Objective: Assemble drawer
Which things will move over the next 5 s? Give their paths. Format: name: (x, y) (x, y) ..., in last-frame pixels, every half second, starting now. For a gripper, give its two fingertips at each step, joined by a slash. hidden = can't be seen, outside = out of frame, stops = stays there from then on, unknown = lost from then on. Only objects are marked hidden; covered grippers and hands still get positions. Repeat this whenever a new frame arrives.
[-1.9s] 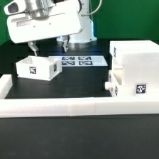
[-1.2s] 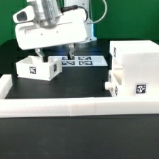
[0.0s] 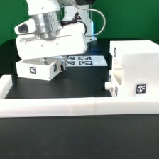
white drawer tray with knob: (39, 68) (40, 68) (49, 63) (61, 57) (65, 59) (69, 61) (75, 63) (83, 66) (87, 68) (92, 68) (93, 69)
gripper: (50, 71)/(62, 70) (55, 70)/(57, 70) (64, 67)/(66, 67) (82, 53)/(83, 53) (79, 55)/(80, 54) (76, 57)/(77, 56) (75, 58)/(76, 58) (76, 63)/(76, 63) (79, 65)/(79, 64) (82, 65)/(82, 65) (84, 65)/(84, 65)

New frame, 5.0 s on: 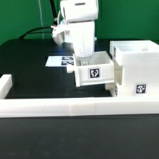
white drawer tray with knob: (93, 69) (94, 70) (96, 70) (98, 71) (98, 71) (99, 71) (101, 71) (103, 71) (104, 72) stops
gripper: (84, 65)/(84, 65) (85, 67)/(84, 67) (88, 67)/(88, 67) (89, 68)/(88, 67) (89, 68)/(89, 67) (89, 68)/(89, 67) (95, 68)/(95, 67) (95, 68)/(95, 67) (97, 68)/(97, 68) (96, 68)/(96, 68) (100, 71)/(98, 63)

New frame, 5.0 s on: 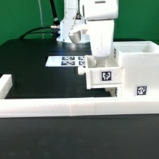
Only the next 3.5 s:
white drawer tray with knob: (105, 72) (105, 72) (105, 72) (105, 72) (107, 71) (118, 71) (132, 70) (132, 70)
gripper: (100, 71)/(98, 63) (91, 50)/(90, 44) (69, 60)/(68, 52) (66, 78)/(66, 67) (83, 81)/(82, 69) (89, 82)/(87, 70) (110, 79)/(104, 68) (108, 79)/(103, 68)

